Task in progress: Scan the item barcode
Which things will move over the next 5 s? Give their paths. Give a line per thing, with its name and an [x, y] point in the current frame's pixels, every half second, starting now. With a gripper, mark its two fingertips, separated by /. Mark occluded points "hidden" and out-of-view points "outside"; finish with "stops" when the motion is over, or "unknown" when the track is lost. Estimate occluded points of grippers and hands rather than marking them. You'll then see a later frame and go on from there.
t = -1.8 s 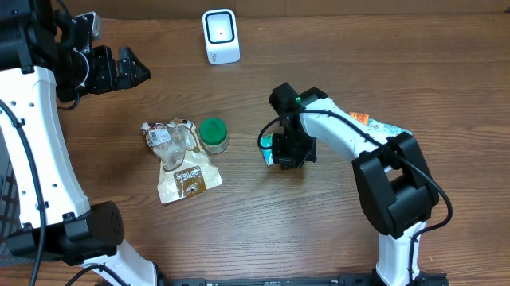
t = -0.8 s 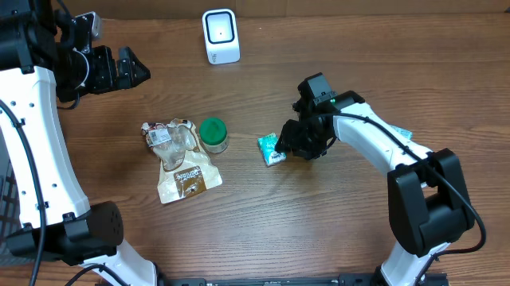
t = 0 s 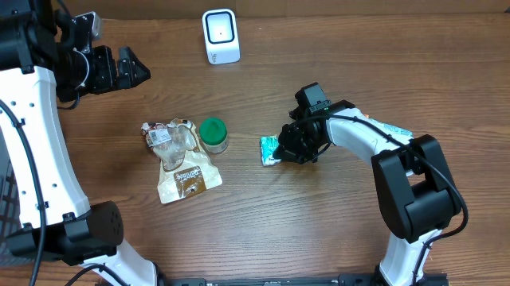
small teal tissue pack: [272, 150] [267, 146] [255, 123] [255, 123] [255, 123] [254, 125] [263, 128] [270, 61] hidden hidden hidden
robot's right gripper: [277, 158]/[277, 158] [273, 154]/[273, 154] [263, 134]/[263, 134] [264, 134]/[264, 134] [264, 133]/[264, 133] [263, 133]/[263, 133] [266, 150]/[266, 150] [286, 63]/[286, 63] [260, 6]/[260, 6] [239, 19]/[239, 19] [234, 26]/[234, 26]

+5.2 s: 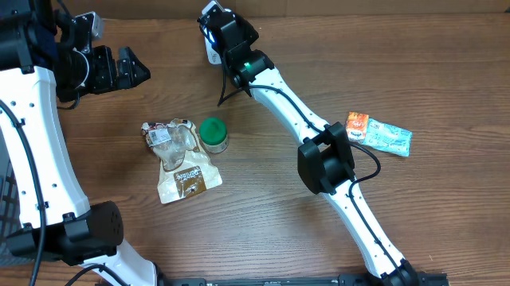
small teal tissue pack: hidden hidden hidden [356, 81] [368, 104] [378, 123] [380, 127] stops
robot's right gripper: [234, 26]/[234, 26] [227, 30]/[227, 30] [285, 35]/[285, 35] [363, 91]/[363, 91] [378, 126]/[386, 130] [371, 122]/[389, 132] [323, 83]/[346, 87] [242, 94]/[270, 87] [199, 124]/[231, 107] [198, 131]/[223, 114] [203, 144]/[223, 125]

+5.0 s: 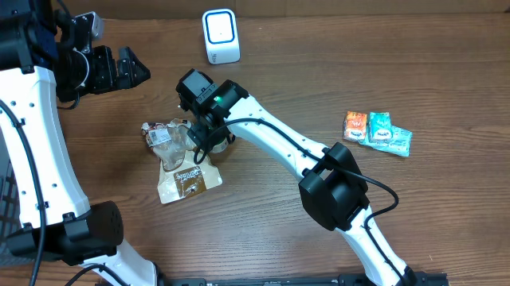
jar with green lid: [215, 135] [235, 130] [255, 126] [263, 124] [263, 124] [263, 124] [263, 124] [262, 121] [261, 118] stops
robot's right gripper: [203, 144]/[223, 125] [220, 132]/[240, 123] [249, 121]/[282, 124] [253, 115]/[284, 97] [253, 119]/[277, 94] [255, 134]/[276, 109] [254, 133]/[274, 108] [257, 129]/[270, 115] [249, 117]/[275, 117] [242, 112]/[276, 102] [250, 125]/[273, 106]

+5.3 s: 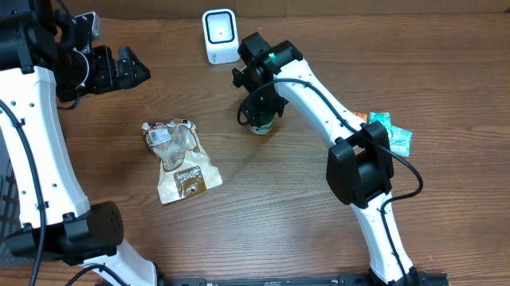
jar with green lid: [261, 117] [252, 98] [243, 79] [236, 66] [230, 47] [224, 15] [228, 9] [232, 9] [230, 7] [222, 18] [251, 60]
robot's right gripper: [253, 123]/[270, 108] [241, 125]/[256, 114] [225, 89]/[233, 85] [246, 64]/[250, 64] [225, 62]/[240, 46] [227, 26]/[235, 4] [228, 17]/outside [238, 27]/[237, 7] [234, 19]/outside [227, 34]/[225, 13] [226, 56]/[233, 28]

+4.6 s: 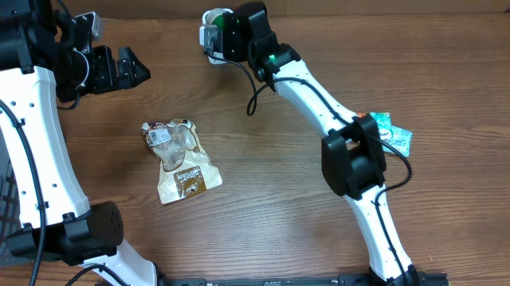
jar with green lid: [220, 22] [262, 73] [300, 110] [327, 107] [334, 108] [334, 112] [335, 113] [335, 113] hidden [335, 113] [335, 113]
robot's right gripper: [223, 41]/[224, 19] [242, 80]/[250, 53] [299, 112]/[311, 94] [332, 110]/[348, 97] [329, 112]/[344, 99] [324, 121]/[350, 100] [314, 87]/[345, 71] [257, 71]/[283, 65] [211, 117]/[238, 107] [195, 131]/[221, 120] [197, 139]/[222, 131]

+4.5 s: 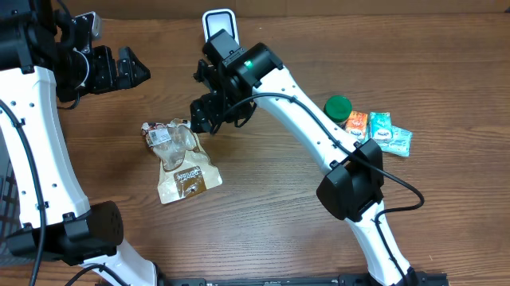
beige and brown snack pouch: [181, 160] [178, 161] [175, 162] [172, 163] [171, 160] [171, 156] [188, 156] [206, 155] [221, 154] stops
robot's right gripper: [196, 131]/[222, 120] [197, 139]/[222, 130] [186, 160]/[209, 150] [180, 164]/[202, 155] [181, 163]/[201, 156] [187, 161]/[199, 158] [215, 159]/[215, 159] [237, 168]/[237, 168] [244, 150]/[246, 148] [243, 121]/[267, 114] [230, 135]/[253, 128]

